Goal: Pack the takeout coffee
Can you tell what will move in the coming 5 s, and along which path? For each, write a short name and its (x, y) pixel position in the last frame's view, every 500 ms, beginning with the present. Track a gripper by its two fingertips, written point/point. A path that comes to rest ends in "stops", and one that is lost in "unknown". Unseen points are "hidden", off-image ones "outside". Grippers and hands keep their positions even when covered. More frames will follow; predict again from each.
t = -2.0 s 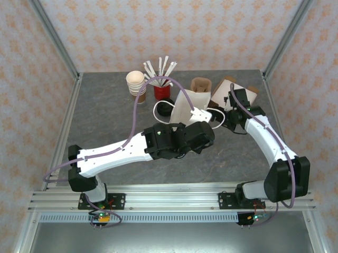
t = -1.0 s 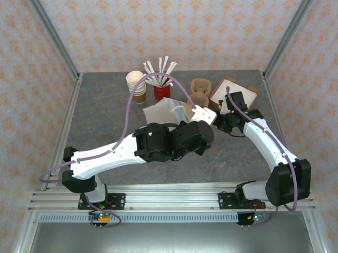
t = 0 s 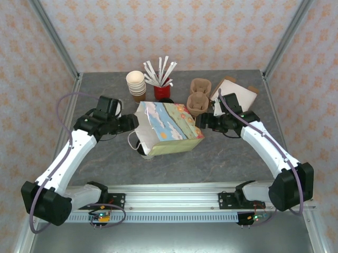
robot's left gripper: (124, 126)/(135, 122) (133, 124)/(139, 122) (135, 122)/(135, 122) (143, 122)/(143, 122) (145, 118)/(146, 117) (146, 114)/(150, 112) (141, 106)/(150, 103) (139, 104)/(149, 100) stops
robot's right gripper: (197, 123)/(211, 126) (197, 123)/(211, 126) (199, 121)/(214, 123) (198, 118)/(213, 120) (200, 106)/(215, 108) (198, 102)/(212, 104) (196, 93)/(206, 94) stops

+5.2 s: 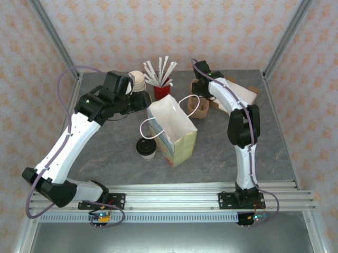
brown pulp cup carrier: (199, 96) (199, 96) (202, 90) (209, 85) (214, 85) (190, 91) (177, 98) (174, 104) (173, 110) stops
robot's left gripper: (138, 103)/(148, 100) (138, 103)/(148, 100) (138, 103)/(148, 100) (135, 102)/(146, 99) (134, 102)/(145, 100) (133, 106)/(144, 104) (142, 103)/(153, 104) (145, 102)/(152, 103) stops
robot's right gripper: (197, 94)/(203, 95) (197, 94)/(203, 94) (199, 89)/(205, 89) (209, 81)/(215, 81) (216, 85)/(222, 85) (185, 92)/(192, 90) (176, 99)/(182, 96) (172, 103)/(177, 101) (171, 110)/(176, 108) (170, 111)/(175, 109) (168, 107)/(173, 106)

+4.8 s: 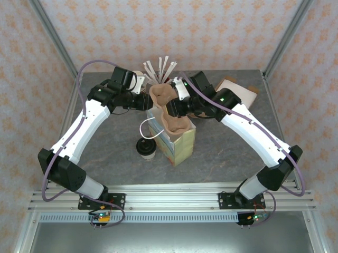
brown pulp cup carrier: (170, 110) (171, 111) (174, 112) (175, 113) (173, 115) (174, 116) (173, 116) (174, 119) (175, 120) (176, 122) (177, 123)
robot's right gripper: (168, 109)/(173, 107) (169, 110)/(174, 108) (173, 112)/(177, 110) (174, 114)/(179, 111) (173, 117)/(177, 114) (173, 118)/(178, 115) (172, 117)/(177, 114) (173, 119)/(177, 116) (175, 121)/(180, 118) (175, 123)/(179, 120) (174, 125)/(178, 122)

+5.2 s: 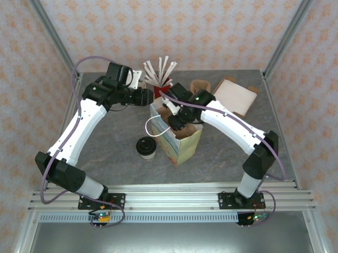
robot's left gripper: (145, 97)/(153, 98) (143, 96)/(151, 96) (141, 95)/(150, 96) (139, 95)/(148, 95) (138, 96)/(147, 97) (137, 96)/(146, 96) (135, 96)/(145, 97) stops
robot's right gripper: (174, 125)/(179, 122) (173, 128)/(177, 125) (173, 124)/(177, 121) (171, 125)/(175, 122) (171, 127)/(175, 124) (172, 131)/(176, 128) (173, 134)/(178, 131) (174, 138)/(179, 135) (172, 139)/(180, 135) (169, 137)/(180, 131) (168, 132)/(181, 124)

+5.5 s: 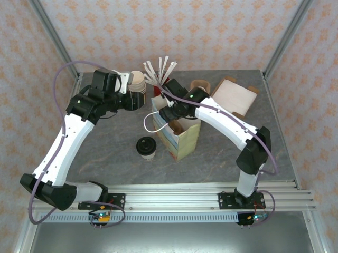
coffee cup with black lid: (146, 148) (146, 148) (146, 148) (146, 148) (146, 148) (146, 148) (146, 148) (146, 148) (147, 150) (151, 155) hidden
robot's left gripper: (133, 98)/(142, 99) (129, 101)/(140, 101) (125, 103)/(136, 102) (120, 103)/(132, 101) (123, 103)/(135, 101) (124, 110)/(136, 108) (120, 134)/(132, 131) (125, 136)/(133, 133) (132, 142)/(140, 139) (135, 148)/(143, 145) (114, 131)/(124, 127)
robot's right gripper: (165, 117)/(179, 110) (164, 105)/(180, 98) (171, 98)/(189, 91) (177, 98)/(195, 92) (197, 97)/(217, 94) (214, 100)/(233, 104) (180, 119)/(195, 110) (153, 155)/(161, 138) (151, 155)/(159, 138) (150, 160)/(157, 142) (144, 165)/(151, 146)

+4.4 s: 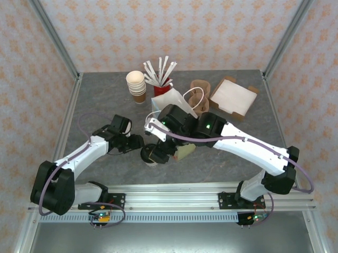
robot's left gripper: (135, 147)/(142, 144) (118, 133)/(127, 129) (110, 132)/(119, 127) (110, 131)/(119, 127) (111, 131)/(120, 127) stops
robot's right gripper: (152, 155)/(160, 138) (145, 167)/(152, 148) (148, 159)/(156, 140) (148, 162)/(156, 144) (148, 160)/(155, 145) (148, 160)/(155, 145) (149, 160)/(156, 145) stops

